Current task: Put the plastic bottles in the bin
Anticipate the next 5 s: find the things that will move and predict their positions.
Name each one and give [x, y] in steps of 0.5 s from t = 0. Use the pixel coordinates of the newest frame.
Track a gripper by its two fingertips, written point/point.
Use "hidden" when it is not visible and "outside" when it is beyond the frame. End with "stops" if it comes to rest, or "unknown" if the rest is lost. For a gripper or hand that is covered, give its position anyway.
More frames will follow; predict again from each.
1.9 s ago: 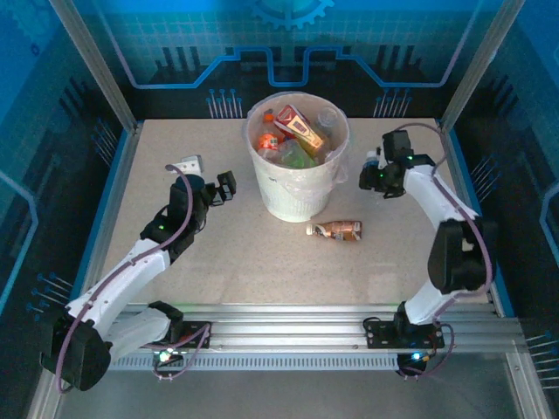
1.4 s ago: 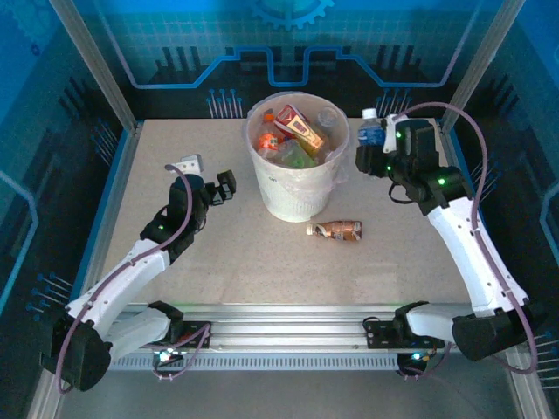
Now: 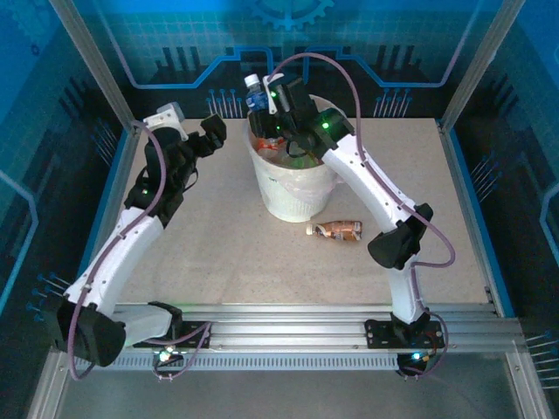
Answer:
clear water bottle with blue label: [260, 110] [259, 120] [263, 127] [265, 132] [267, 133] [269, 134] [274, 136] stops
robot's left gripper: [184, 130]/[214, 118] [205, 111]/[228, 98] [231, 91]/[243, 84] [242, 92]/[249, 88] [248, 96]/[250, 94] [259, 94]/[260, 94] [267, 103]/[269, 103] [257, 89]/[267, 88] [216, 110]/[245, 107] [203, 165]/[230, 158] [202, 168]/[230, 159]
robot's right gripper: [256, 120]/[274, 115] [253, 130]/[276, 124] [253, 133]/[279, 125] [262, 132]/[276, 128] [268, 136]/[276, 133] [269, 145]/[282, 141] [275, 136]/[295, 130] [316, 150]/[342, 144] [343, 202]/[374, 200] [336, 203]/[362, 205] [335, 216]/[360, 218]

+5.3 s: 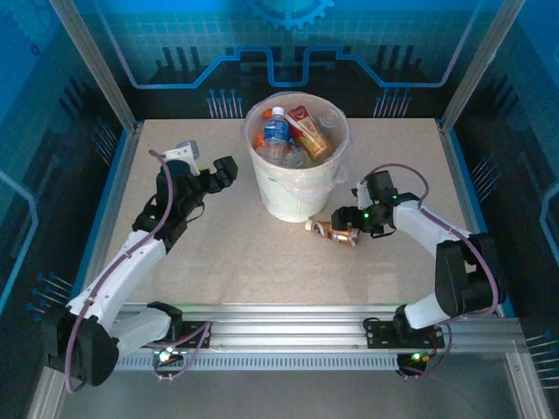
brown coffee bottle with cream cap: [335, 231] [331, 236] [329, 238] [330, 238] [348, 220] [368, 164] [348, 113] [337, 119] [326, 125] [325, 127] [324, 130]
robot's right gripper: [335, 224]/[360, 226] [328, 242]/[353, 240] [319, 253]/[344, 248] [324, 251]/[341, 247] [345, 241]/[360, 240] [365, 181]/[383, 180] [337, 128]/[355, 127] [310, 127]/[328, 126] [310, 132]/[338, 127] [311, 122]/[340, 116] [320, 129]/[336, 126]

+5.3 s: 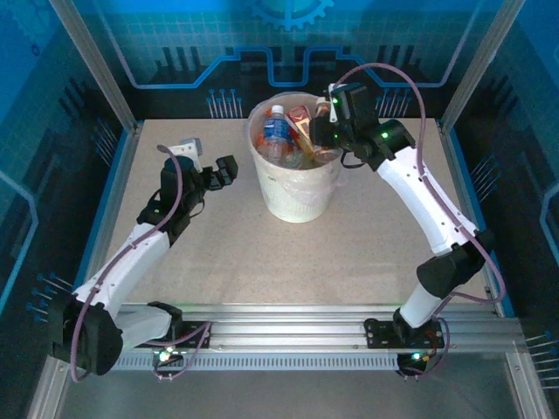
robot's left gripper: [200, 164]/[229, 158] [202, 165]/[231, 159] [204, 166]/[233, 160] [204, 166]/[233, 160] [204, 166]/[233, 160] [204, 166]/[233, 160] [198, 163]/[227, 157] [178, 174]/[209, 168] [168, 203]/[200, 197] [169, 205]/[201, 201] [171, 201]/[202, 197]
robot's right gripper: [315, 129]/[333, 128] [305, 134]/[323, 131] [323, 120]/[341, 116] [312, 121]/[332, 114] [309, 122]/[337, 112] [312, 124]/[337, 116] [318, 128]/[345, 120] [360, 173]/[397, 169] [386, 206]/[424, 210] [389, 215]/[424, 218] [389, 208]/[423, 213]

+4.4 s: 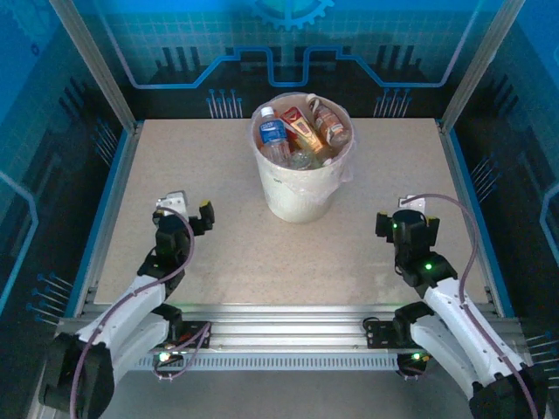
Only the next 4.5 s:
robot's left gripper: [170, 207]/[202, 202] [168, 200]/[199, 196] [179, 195]/[208, 193] stops
robot's right gripper: [388, 214]/[424, 218] [390, 209]/[423, 214] [386, 204]/[419, 207] [374, 203]/[405, 202] [366, 196]/[396, 194] [362, 195]/[391, 192] [369, 193]/[399, 192] stops

